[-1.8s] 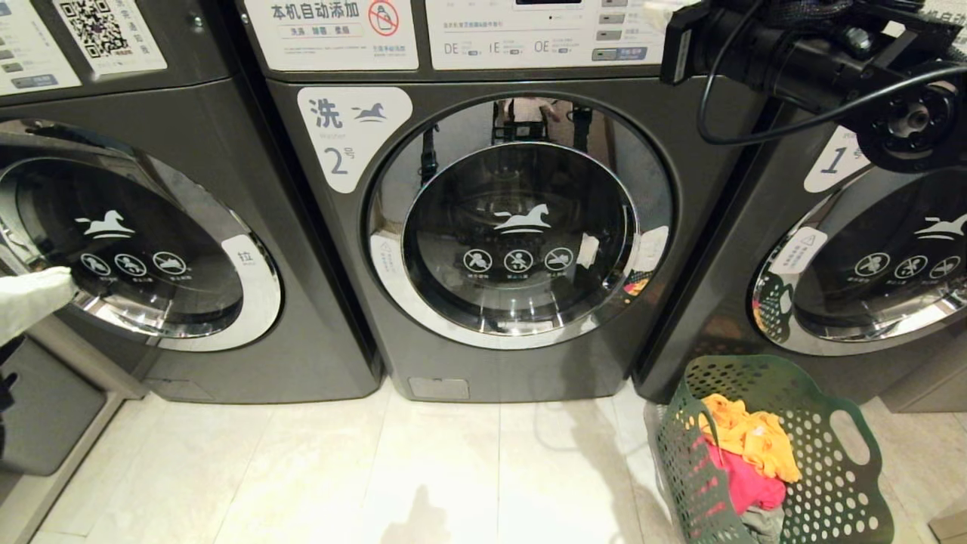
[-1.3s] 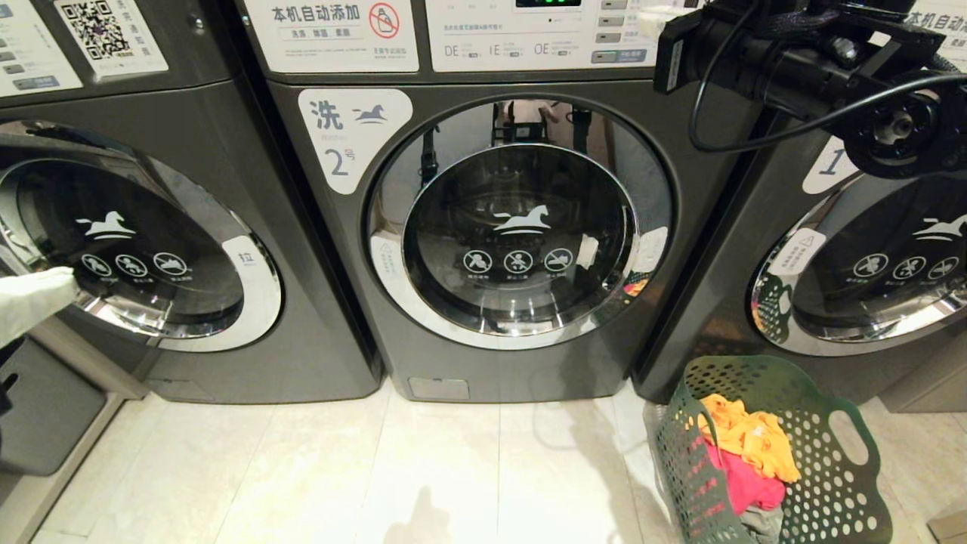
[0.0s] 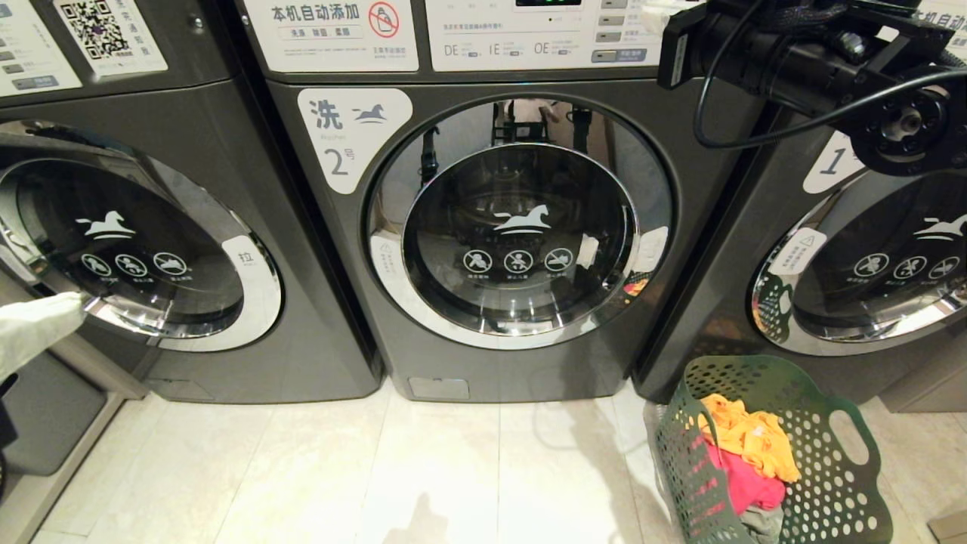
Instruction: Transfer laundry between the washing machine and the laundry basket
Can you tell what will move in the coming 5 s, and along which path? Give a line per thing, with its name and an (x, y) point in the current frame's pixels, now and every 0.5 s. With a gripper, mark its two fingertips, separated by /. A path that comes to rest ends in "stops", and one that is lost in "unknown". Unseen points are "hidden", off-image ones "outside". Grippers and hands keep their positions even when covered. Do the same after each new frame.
left gripper: (82, 295)/(85, 314) (82, 295)/(85, 314) (65, 296)/(68, 316) (57, 306)/(62, 325) (50, 315)/(55, 333) (49, 319)/(55, 337) (51, 319)/(57, 337) (53, 320)/(59, 338) (52, 322)/(58, 340) (51, 324)/(58, 343) (49, 331)/(55, 350)
right gripper: (642, 15)/(644, 3) (641, 13)/(644, 1) (630, 11)/(633, 0) (626, 9)/(629, 0) (623, 7)/(626, 0) (620, 7)/(623, 0) (618, 9)/(621, 0) (618, 17)/(621, 6) (622, 31)/(625, 20) (626, 46)/(629, 34) (614, 66)/(619, 54)

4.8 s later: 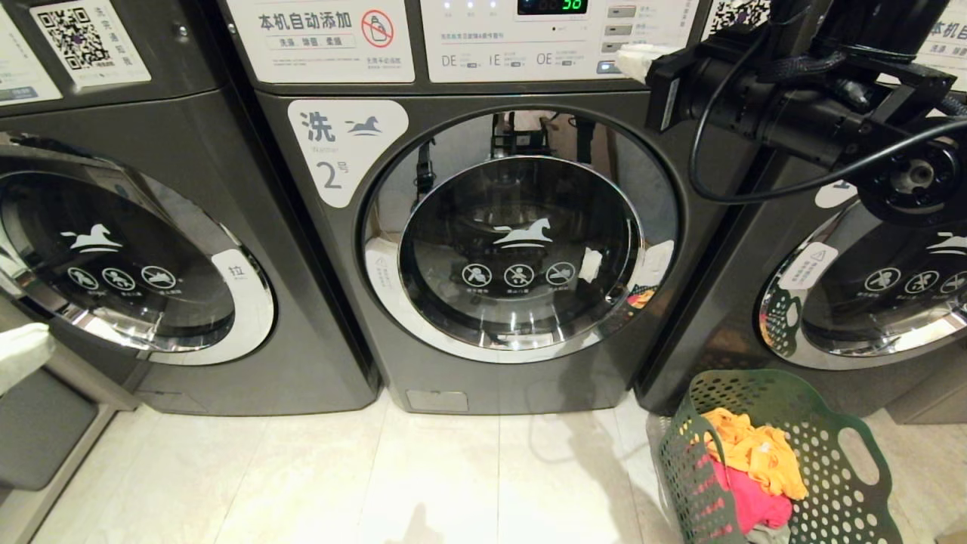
left gripper: (47, 326)/(53, 345) (53, 339)/(58, 358) (58, 350)/(63, 368) (55, 351)/(60, 369) (47, 351)/(51, 369) (42, 351)/(47, 369) (35, 353)/(41, 371) (34, 357)/(40, 374) (39, 357)/(44, 375) (46, 359)/(51, 377) (47, 360)/(53, 378)
right gripper: (616, 62)/(621, 50) (610, 73)/(615, 61) (603, 81)/(607, 70) (603, 65)/(607, 54) (603, 61)/(606, 49) (602, 65)/(605, 53) (598, 74)/(602, 62) (598, 78)/(602, 66) (605, 78)/(609, 65) (612, 78)/(616, 66) (617, 88)/(621, 78)

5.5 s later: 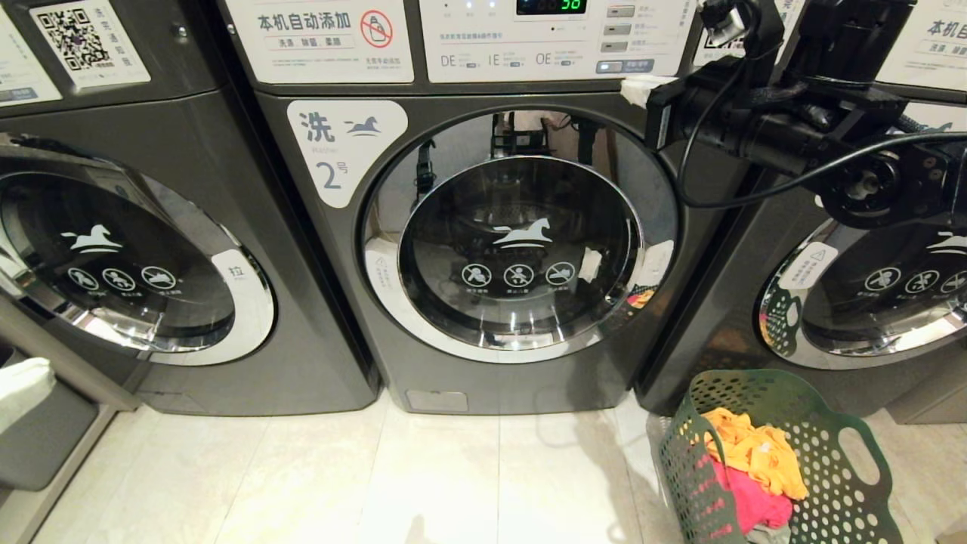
left gripper: (47, 360)/(53, 378) (73, 436)/(77, 452) outside outside outside outside outside outside outside outside outside
right gripper: (621, 92)/(624, 82) (684, 290)/(687, 279) (801, 463)/(806, 455) outside outside outside outside outside outside outside outside

